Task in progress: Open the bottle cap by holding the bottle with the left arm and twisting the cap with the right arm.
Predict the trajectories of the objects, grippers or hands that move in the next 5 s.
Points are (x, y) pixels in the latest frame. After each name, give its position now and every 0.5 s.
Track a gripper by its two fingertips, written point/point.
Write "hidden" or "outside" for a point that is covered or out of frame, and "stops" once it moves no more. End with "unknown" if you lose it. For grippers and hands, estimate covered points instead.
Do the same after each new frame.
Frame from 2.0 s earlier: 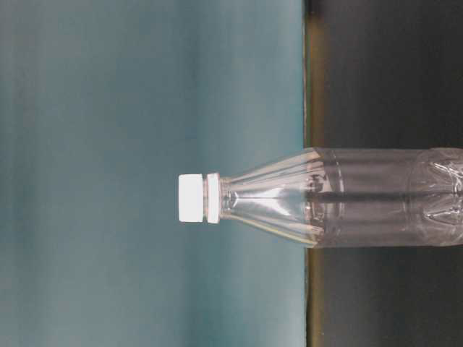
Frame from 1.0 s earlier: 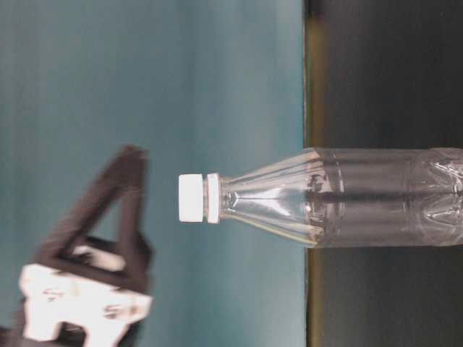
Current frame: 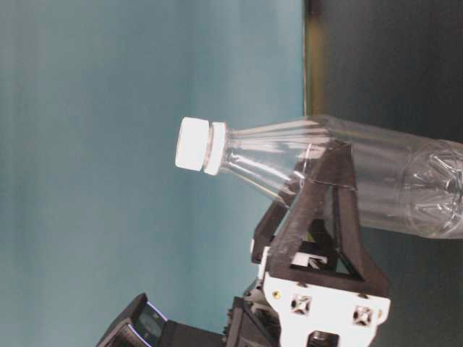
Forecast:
clear plastic bottle: (341, 173) (342, 184) (342, 195) (343, 206) stops
white bottle cap: (192, 144) (192, 165) (191, 185) (190, 206) (190, 205) (190, 203) (190, 202) (190, 201) (189, 199) (189, 200) (191, 203)
left gripper: outside outside outside outside (69, 205)/(108, 147) (126, 232)/(153, 170) (186, 221)/(198, 178) (199, 209)/(205, 183) (199, 189)/(196, 203) (198, 185)/(193, 210) (177, 190)/(179, 203)
right gripper: (341, 143)/(307, 157) (377, 156)/(335, 170) (413, 169)/(363, 184) (449, 181)/(391, 197) (449, 181)/(391, 197) (449, 180)/(391, 195) (449, 178)/(391, 195) (450, 177)/(391, 194) (452, 177)/(393, 194) (457, 179)/(397, 194) (460, 181)/(398, 194)

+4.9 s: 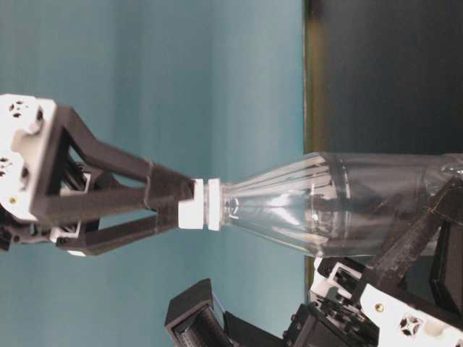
left gripper: (194, 189)/(190, 215) (114, 194)/(141, 159) (164, 214)/(181, 160) (201, 221)/(208, 173) (205, 207)/(203, 183) (206, 199)/(198, 214) (207, 194)/(197, 218) (202, 187)/(193, 213) (185, 197)/(184, 204) (161, 238)/(174, 194) (164, 249)/(184, 187)

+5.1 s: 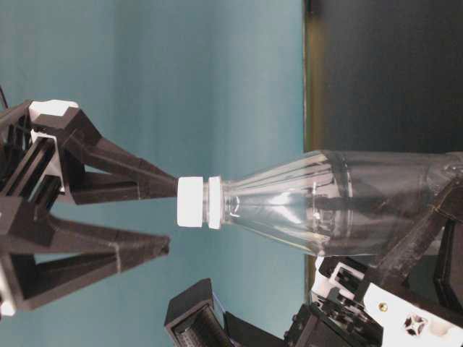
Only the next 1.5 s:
white bottle cap: (190, 202) (190, 202) (190, 204) (189, 211)
left gripper: (169, 245)/(190, 187) (165, 233)/(176, 174) (193, 226)/(197, 170) (215, 222)/(216, 184)

